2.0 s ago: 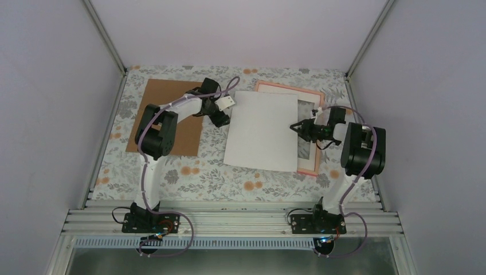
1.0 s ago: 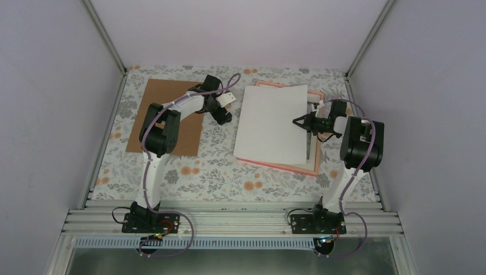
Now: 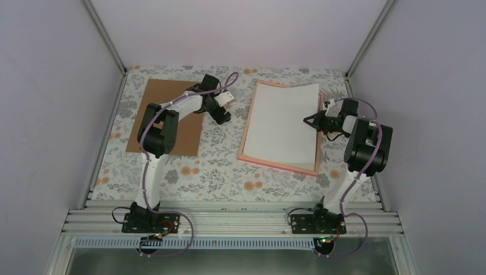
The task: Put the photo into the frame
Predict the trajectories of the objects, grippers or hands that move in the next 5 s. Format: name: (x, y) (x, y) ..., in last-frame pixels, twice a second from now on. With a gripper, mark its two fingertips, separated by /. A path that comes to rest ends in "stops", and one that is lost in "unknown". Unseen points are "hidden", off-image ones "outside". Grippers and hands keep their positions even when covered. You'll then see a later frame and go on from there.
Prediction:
brown backing board: (170, 118) (170, 118) (170, 118) (170, 118) (170, 118) (170, 118) (170, 118) (173, 118) (179, 118) (189, 119) (191, 121)
robot's left gripper: (219, 106)/(229, 120) (219, 106)/(229, 120) (218, 107)/(229, 121) (218, 107)/(230, 121) (212, 99)/(225, 115) (171, 89)/(189, 100) (128, 107)/(148, 109) (131, 114)/(147, 112) (144, 116)/(158, 117) (156, 120)/(170, 123) (158, 121)/(171, 124)
robot's right gripper: (305, 120)/(305, 120) (305, 121)/(305, 122) (299, 120)/(306, 125) (301, 120)/(316, 129) (305, 118)/(323, 123) (276, 101)/(289, 102) (223, 122)/(235, 120) (211, 118)/(225, 121) (210, 116)/(224, 122) stops

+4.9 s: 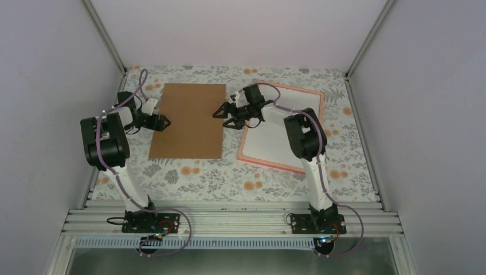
brown backing board: (190, 122) (197, 120) (213, 126) (218, 129) (218, 129) (217, 128) (217, 127) (216, 120) (216, 92) (208, 81) (210, 114)
robot's left gripper: (158, 121)/(171, 124) (163, 122)/(176, 126) (180, 130)/(190, 134) (181, 131)/(190, 134) (181, 131)/(190, 134) (182, 131)/(191, 134) (182, 131)/(191, 133) (181, 131)/(192, 134) (143, 85)/(161, 88) (107, 60)/(129, 61) (127, 74)/(147, 80)
robot's right gripper: (212, 116)/(222, 125) (216, 113)/(224, 121) (239, 120)/(248, 127) (250, 124)/(261, 130) (248, 126)/(256, 131) (244, 131)/(250, 135) (243, 127)/(245, 130) (241, 122)/(241, 122) (242, 94)/(242, 94) (232, 80)/(232, 79) (223, 127)/(223, 126)

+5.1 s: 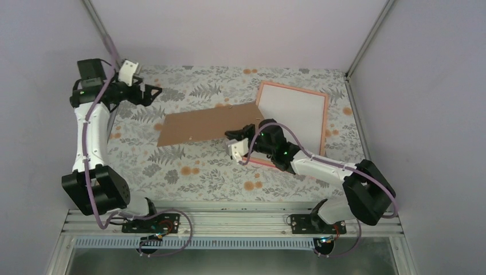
brown backing board: (212, 124) (209, 109) (206, 113) (200, 104) (200, 85) (202, 75) (205, 80) (208, 85) (210, 91) (231, 98) (252, 105)
robot's left gripper: (142, 80)/(161, 90) (176, 110)/(188, 133) (174, 123)/(177, 133) (170, 120)/(170, 121) (171, 112)/(171, 112) (180, 108)/(181, 108) (191, 109)/(191, 109) (195, 110)/(196, 110) (199, 114)/(208, 121) (196, 107)/(217, 122) (196, 101)/(215, 115)
robot's right gripper: (226, 134)/(226, 134) (220, 120)/(220, 119) (220, 122)/(220, 122) (216, 104)/(223, 80) (216, 79)/(234, 72) (212, 78)/(225, 89) (207, 78)/(219, 90) (209, 81)/(218, 90) (220, 90)/(220, 90) (233, 91)/(233, 92) (280, 102)/(280, 102)

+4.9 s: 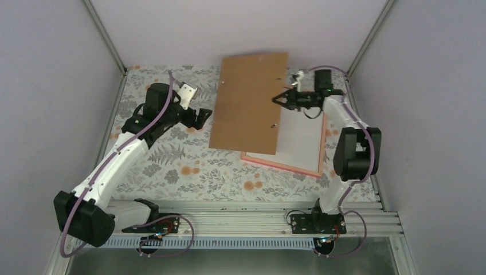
white photo sheet: (288, 128) (288, 128) (288, 128) (288, 128) (287, 128) (282, 131) (280, 132) (276, 131) (274, 131) hidden hidden
pink wooden picture frame: (288, 128) (288, 128) (288, 128) (288, 128) (287, 129) (282, 132) (280, 132) (276, 132) stops
brown backing board: (249, 103) (271, 113) (288, 120) (294, 123) (294, 125) (287, 130) (282, 131) (276, 130) stops
robot's left gripper: (191, 100)/(211, 112) (207, 105)/(223, 119) (216, 112)/(231, 126) (220, 115)/(234, 128) (222, 115)/(235, 128) (221, 116)/(235, 129) (217, 116)/(232, 128) (213, 115)/(228, 127) (205, 117)/(222, 129) (202, 115)/(220, 127) (198, 116)/(216, 127)
robot's right gripper: (272, 100)/(272, 100) (297, 111)/(297, 111) (314, 117)/(314, 117) (322, 119)/(322, 120) (324, 122)/(324, 122) (313, 129)/(313, 130) (309, 127)/(311, 132) (298, 125)/(303, 132) (295, 125)/(307, 130) (301, 123)/(314, 125) (302, 130)/(310, 131)

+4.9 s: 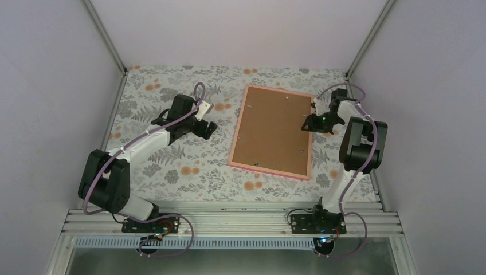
pink wooden picture frame: (274, 131) (274, 131) (274, 131) (270, 131) (258, 130) (251, 131) (244, 131) stops
brown backing board: (274, 131) (274, 131) (274, 131) (270, 130) (258, 129) (251, 130) (244, 130) stops
robot's left gripper: (198, 115)/(216, 127) (196, 119)/(210, 133) (218, 141)/(223, 159) (224, 138)/(228, 157) (210, 150)/(213, 169) (210, 157)/(210, 175) (216, 161)/(215, 176) (217, 163)/(216, 175) (216, 161)/(216, 173) (218, 164)/(217, 169) (220, 159)/(220, 169)
robot's right gripper: (302, 129)/(310, 130) (281, 126)/(289, 127) (292, 122)/(302, 123) (301, 131)/(311, 135) (275, 131)/(284, 134) (246, 134)/(252, 134) (242, 146)/(246, 146) (242, 146)/(246, 146) (243, 146)/(247, 146) (243, 146)/(247, 146) (248, 142)/(254, 139)

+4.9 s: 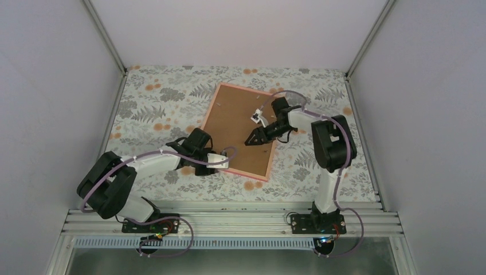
robot's left gripper: (218, 162)/(218, 172) (227, 155)/(227, 165) (237, 158)/(236, 169) (240, 158)/(240, 168) (240, 160)/(239, 168) (238, 160)/(237, 170) (241, 157)/(241, 167) (251, 145)/(252, 154) stops
robot's right gripper: (246, 144)/(252, 143) (262, 144)/(271, 137) (263, 148)/(273, 137) (265, 151)/(273, 138) (269, 153)/(276, 137) (268, 126)/(279, 113) (270, 122)/(282, 111) (270, 118)/(283, 108) (274, 114)/(286, 103) (280, 113)/(292, 100) (280, 109)/(297, 107)

